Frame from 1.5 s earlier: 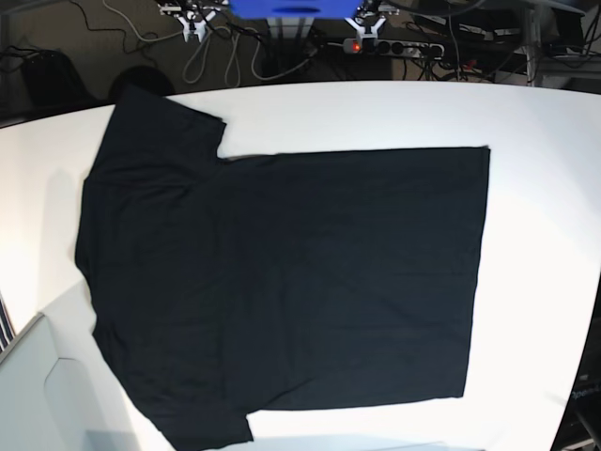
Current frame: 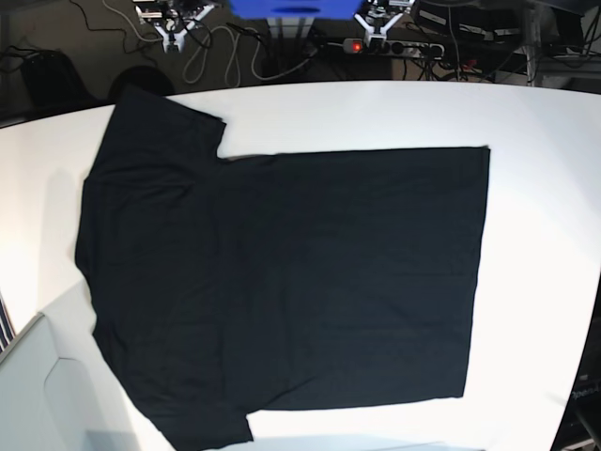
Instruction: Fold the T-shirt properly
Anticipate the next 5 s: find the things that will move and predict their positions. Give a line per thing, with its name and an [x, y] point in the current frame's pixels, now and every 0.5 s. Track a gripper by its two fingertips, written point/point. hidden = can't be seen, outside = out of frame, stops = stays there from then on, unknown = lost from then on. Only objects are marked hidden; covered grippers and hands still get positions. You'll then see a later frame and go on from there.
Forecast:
robot's left gripper: [373, 4]/[373, 4] [373, 4]/[373, 4] outside [411, 11]/[411, 11] [476, 71]/[444, 71] [515, 134]/[487, 142] [514, 137]/[492, 151] [501, 147]/[479, 157] [489, 148]/[488, 149] [487, 135]/[486, 136] [487, 135]/[486, 136]
robot's right gripper: [178, 17]/[177, 17] [179, 16]/[178, 16] [160, 5]/[159, 5] [115, 26]/[114, 26] [103, 68]/[88, 73] [104, 86]/[75, 95] [102, 88]/[73, 98] [96, 93]/[67, 103] [98, 95]/[67, 105] [107, 121]/[72, 132] [107, 148]/[71, 156]

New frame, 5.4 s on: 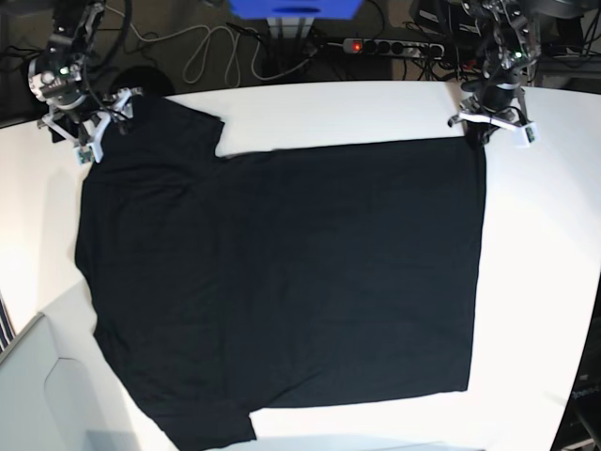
black T-shirt: [267, 268] [267, 268] [266, 261] [265, 247] [264, 241] [268, 262] [274, 280] [275, 285] stops
robot's left gripper: [486, 135]/[486, 136] [487, 135]/[486, 136] [491, 136]/[490, 136] [505, 119]/[504, 119] [505, 117]/[504, 117] [511, 150]/[510, 151] [522, 190]/[521, 191] [518, 202]/[517, 202] [516, 211]/[516, 211] [516, 215]/[515, 215] [519, 234]/[518, 235]
robot's right gripper: [117, 136]/[83, 143] [106, 140]/[104, 140] [95, 143]/[93, 143] [81, 115]/[80, 116] [78, 132]/[76, 132] [78, 190]/[76, 191] [97, 247]/[96, 248] [104, 281]/[102, 282] [117, 289]/[115, 290] [124, 292]/[122, 293] [124, 293]/[122, 294]

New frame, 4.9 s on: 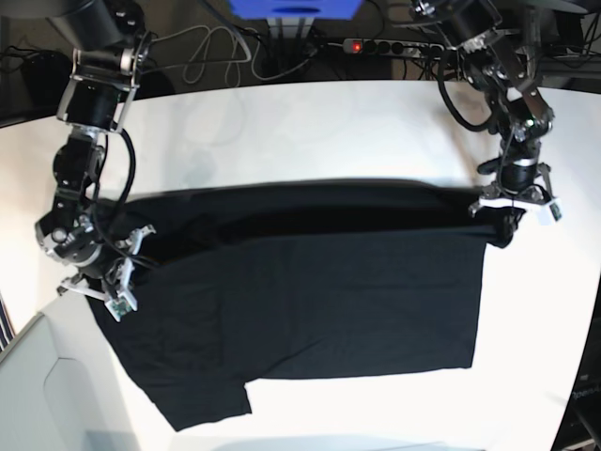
black T-shirt: [275, 287] [275, 288] [275, 288] [275, 288] [275, 288] [275, 288] [275, 288] [275, 288] [274, 277] [273, 271] [273, 269]
robot's left gripper: [518, 231]/[517, 232] [509, 232]/[509, 233] [507, 230]/[505, 232] [520, 216]/[504, 230] [532, 217]/[516, 230] [515, 199]/[501, 213] [509, 202]/[502, 210] [504, 196]/[503, 197] [506, 178]/[505, 179] [508, 171]/[507, 172] [508, 171]/[507, 172]
robot's right gripper: [124, 293]/[122, 294] [124, 292]/[122, 293] [136, 290]/[121, 298] [142, 280]/[111, 296] [138, 266]/[107, 282] [138, 255]/[107, 273] [103, 238]/[71, 250] [88, 221]/[57, 229] [73, 217]/[72, 217] [53, 222]/[52, 222] [71, 215]/[37, 225]

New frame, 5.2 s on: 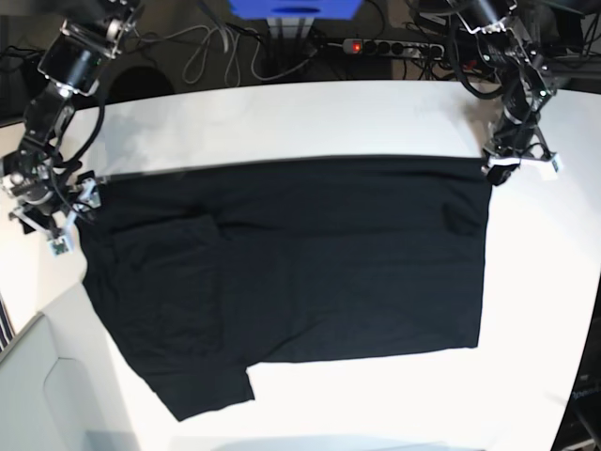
black T-shirt: [273, 269] [273, 269] [268, 264] [264, 280] [264, 287] [263, 258] [262, 229] [261, 209] [262, 202] [261, 198] [260, 197]
robot's left gripper: [508, 171]/[507, 172] [508, 171]/[507, 172] [508, 170]/[507, 172] [517, 204]/[516, 205] [525, 238]/[524, 239] [509, 195]/[508, 196] [513, 133]/[512, 134] [506, 111]/[505, 112] [505, 96]/[504, 97] [515, 88]/[496, 108] [544, 111]/[525, 135]
robot's right gripper: [84, 223]/[50, 231] [87, 215]/[55, 223] [75, 210]/[72, 211] [54, 241]/[50, 242] [40, 263]/[37, 265] [54, 210]/[50, 211] [62, 178]/[58, 179] [57, 154]/[53, 155] [60, 148]/[47, 153] [52, 145]/[28, 150] [42, 171]/[17, 176]

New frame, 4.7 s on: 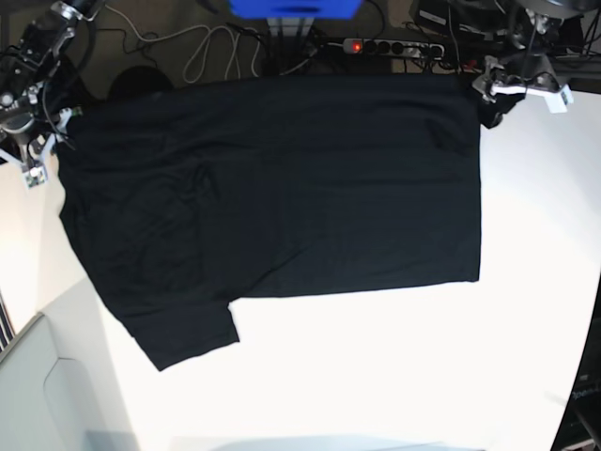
black T-shirt: [260, 197] [260, 197] [260, 197] [260, 197] [260, 197] [260, 197] [260, 197] [260, 197] [259, 198] [255, 199] [253, 186]
robot's left gripper: [522, 98]/[501, 120] [556, 138]/[538, 161] [539, 240]/[514, 262] [498, 276]/[470, 292] [490, 268]/[478, 275] [482, 270]/[481, 270] [482, 269]/[480, 270] [482, 269]/[480, 270] [482, 268]/[481, 268] [481, 266]/[479, 267] [489, 261]/[487, 261]
robot's right gripper: [43, 157]/[19, 163] [43, 193]/[18, 197] [80, 270]/[55, 276] [90, 270]/[65, 277] [92, 276]/[67, 283] [118, 290]/[95, 295] [102, 325]/[75, 322] [111, 306]/[84, 303] [97, 302]/[96, 302] [74, 314]/[73, 314] [61, 296]/[60, 296]

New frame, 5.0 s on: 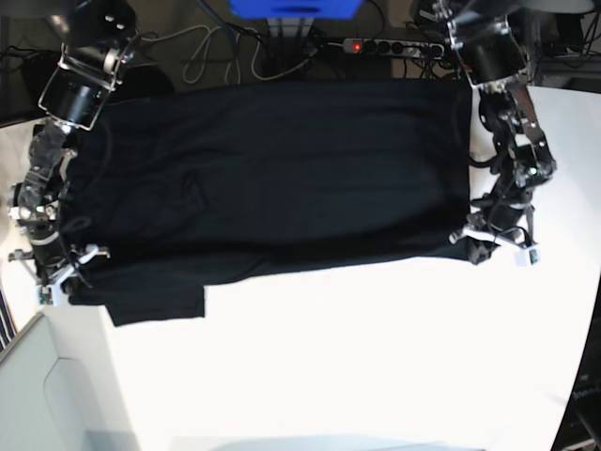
black T-shirt: [253, 186] [249, 173] [247, 162] [246, 161] [244, 157] [244, 155] [244, 155] [244, 155] [244, 155] [244, 154] [247, 151]
robot's left gripper: [489, 261]/[487, 261] [499, 218]/[497, 219] [492, 189]/[490, 189] [485, 173]/[484, 174] [489, 178]/[488, 179] [482, 160]/[481, 160] [482, 158]/[477, 162] [484, 154]/[473, 163] stops
robot's right gripper: [61, 296]/[60, 296] [65, 273]/[63, 273] [66, 230]/[64, 231] [64, 222]/[62, 222] [51, 220]/[49, 221] [54, 216]/[52, 216] [59, 223]/[24, 228] [93, 261]/[59, 268] [118, 260]/[96, 264] [91, 260]/[90, 260] [70, 233]/[69, 233]

